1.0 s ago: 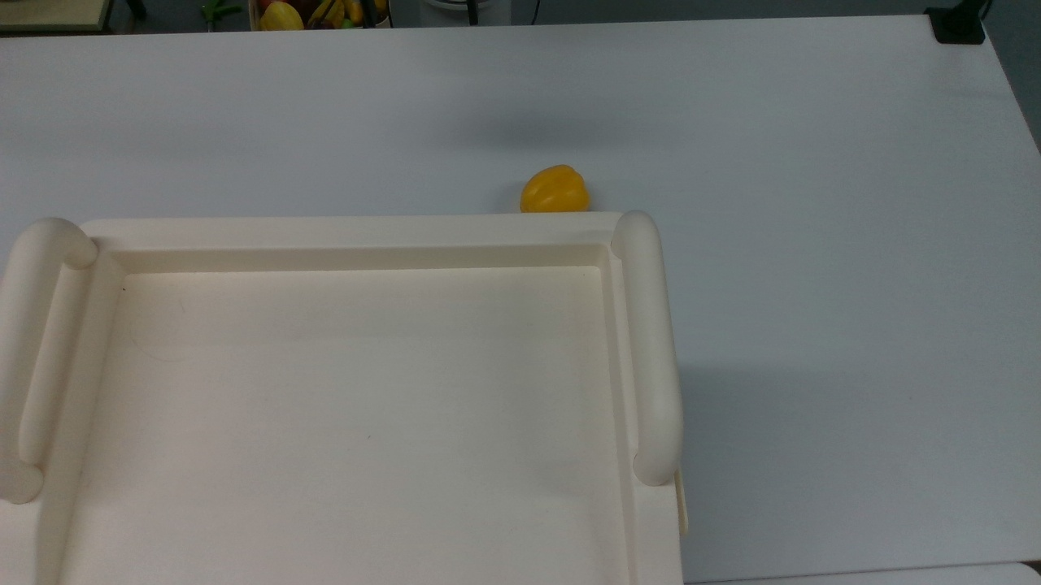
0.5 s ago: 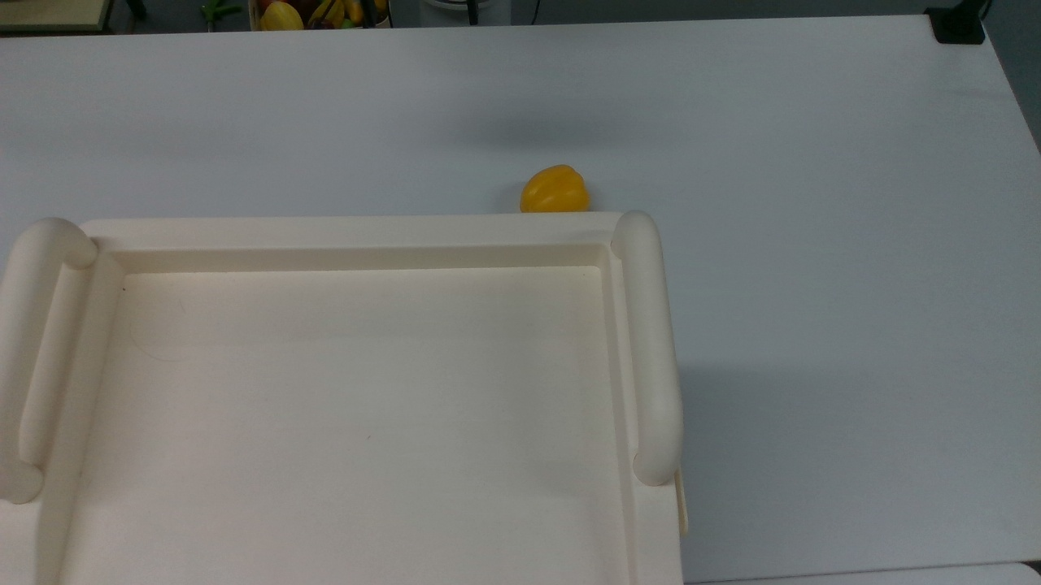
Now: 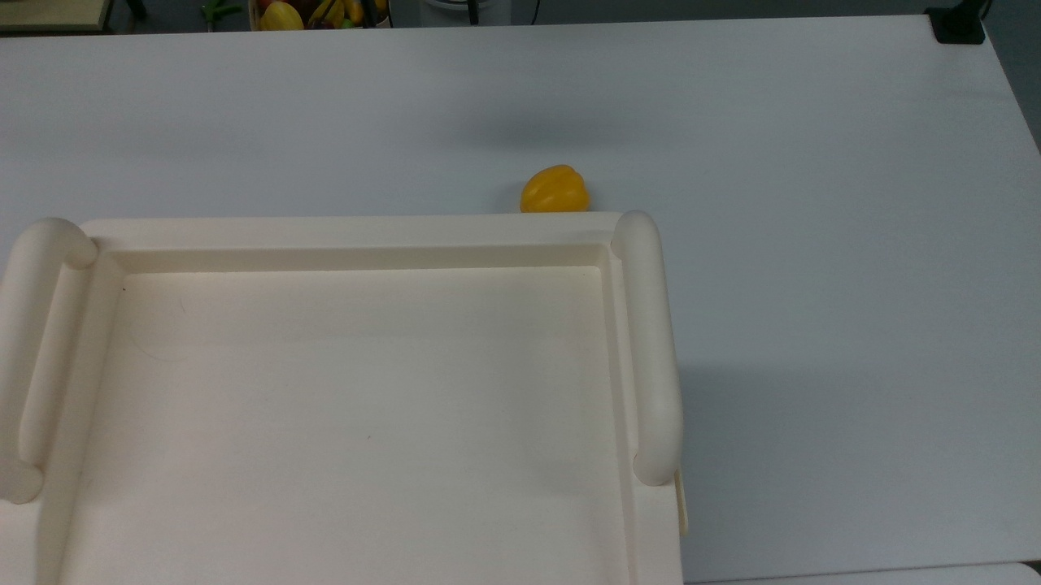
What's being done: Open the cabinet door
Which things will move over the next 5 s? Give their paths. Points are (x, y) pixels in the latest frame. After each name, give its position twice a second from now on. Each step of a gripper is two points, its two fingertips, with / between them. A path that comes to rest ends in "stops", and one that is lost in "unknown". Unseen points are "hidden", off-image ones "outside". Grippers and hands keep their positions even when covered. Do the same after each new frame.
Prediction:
cream cabinet door: hidden hidden hidden hidden hidden hidden hidden hidden (390, 262) (368, 209) (307, 174)
gripper: (379, 12)/(473, 10) (415, 39)/(514, 31) (462, 126)/(554, 115) (501, 209)/(567, 200) (498, 265)/(566, 256) (506, 286)/(563, 278) (540, 284)/(558, 282) (540, 279)/(558, 276) (526, 210)/(543, 208) (462, 109)/(478, 108) (355, 59)/(368, 60)

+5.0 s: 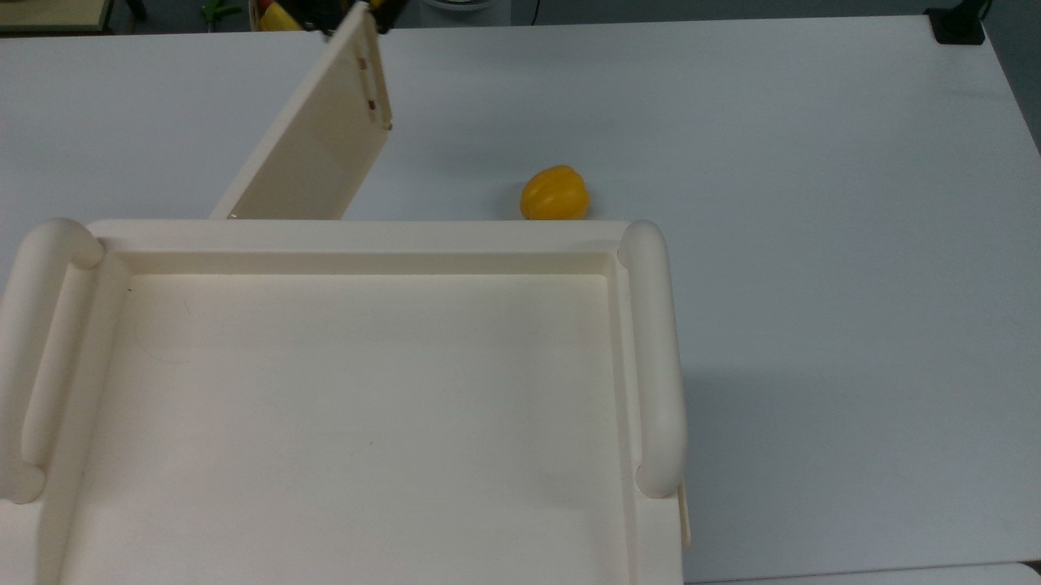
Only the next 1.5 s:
cream cabinet door: (304, 172) (255, 160) (225, 157) (213, 159)
gripper: (349, 57)/(363, 57) outside outside (375, 15)/(469, 8)

